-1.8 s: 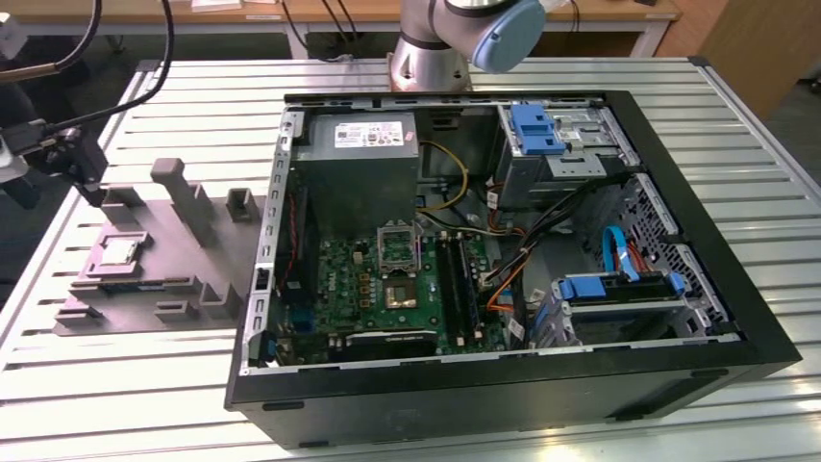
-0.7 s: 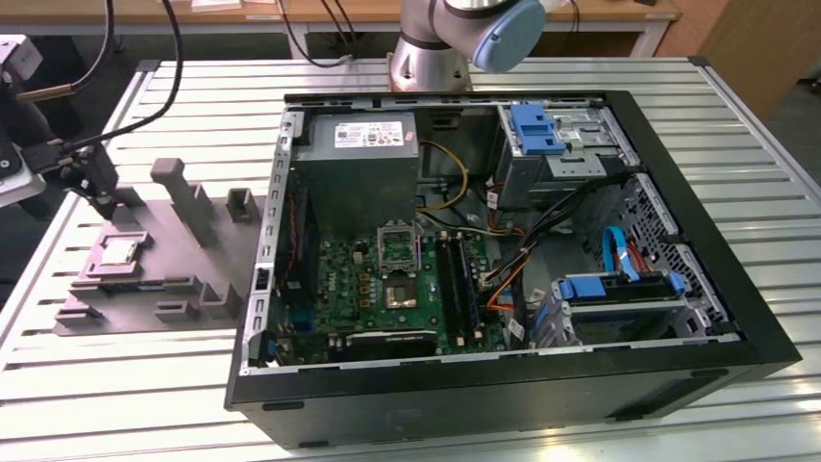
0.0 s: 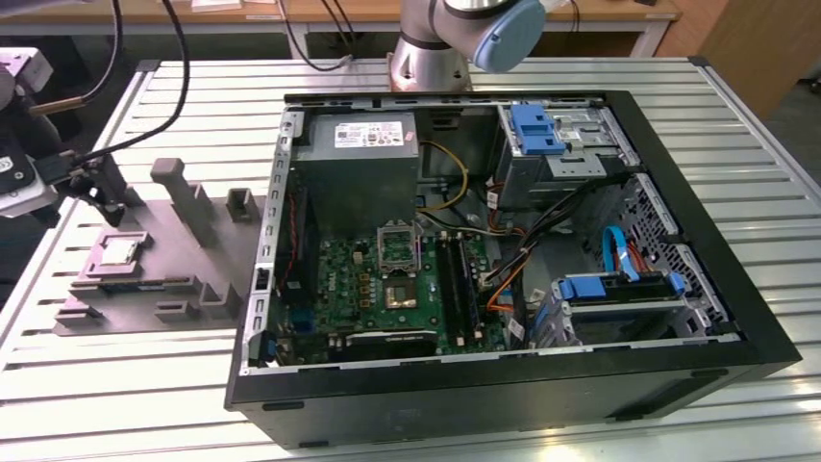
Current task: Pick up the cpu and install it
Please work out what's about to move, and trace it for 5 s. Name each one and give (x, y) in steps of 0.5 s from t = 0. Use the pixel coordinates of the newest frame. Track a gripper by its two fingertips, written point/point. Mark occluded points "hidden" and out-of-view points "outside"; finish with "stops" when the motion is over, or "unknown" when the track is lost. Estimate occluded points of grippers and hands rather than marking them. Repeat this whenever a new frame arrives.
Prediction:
gripper: (121, 226)/(66, 229) (126, 231)/(72, 234) (130, 235)/(78, 238) (129, 237)/(82, 240) (129, 238)/(84, 241) (130, 244)/(90, 246) (134, 248)/(96, 250) (140, 251)/(96, 253) stops

